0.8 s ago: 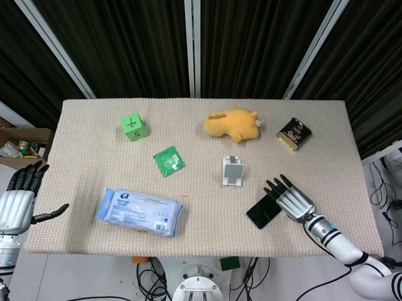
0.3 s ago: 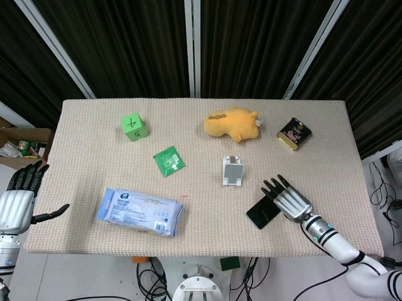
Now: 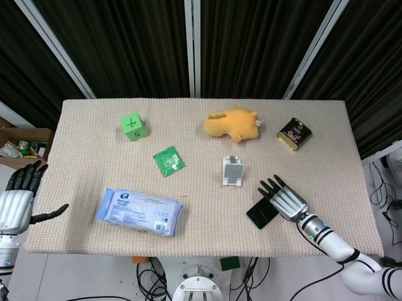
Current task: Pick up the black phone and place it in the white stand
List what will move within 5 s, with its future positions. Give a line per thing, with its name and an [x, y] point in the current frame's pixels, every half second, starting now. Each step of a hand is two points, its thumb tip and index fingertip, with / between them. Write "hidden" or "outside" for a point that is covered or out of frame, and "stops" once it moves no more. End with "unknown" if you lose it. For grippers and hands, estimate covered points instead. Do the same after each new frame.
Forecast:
black phone: [268, 209] [268, 209] [268, 209] [263, 212] [266, 205] [266, 191] [256, 168] [246, 164] [241, 164] [237, 166] [236, 168]
left robot hand: [68, 205]/[48, 165] [68, 204]/[47, 165] [69, 205]/[48, 166] [67, 206]/[46, 166] [67, 207]/[46, 166] [66, 207]/[45, 166] [65, 206]/[44, 165] [64, 205]/[42, 165] [62, 206]/[40, 166] stops
right robot hand: [279, 209]/[258, 189] [279, 209]/[260, 189] [280, 211]/[266, 193] [275, 214]/[261, 195] [281, 209]/[266, 189] [279, 193]/[263, 178] [264, 164]/[244, 164] [255, 164]/[233, 164] [251, 164]/[227, 164] [248, 166]/[223, 166] [247, 167]/[222, 167]

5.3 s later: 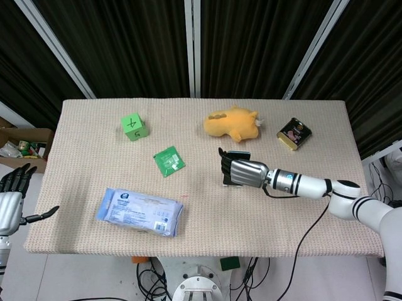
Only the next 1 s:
right robot hand: [247, 167]/[222, 167] [250, 171]/[218, 166] [280, 183]/[257, 161]

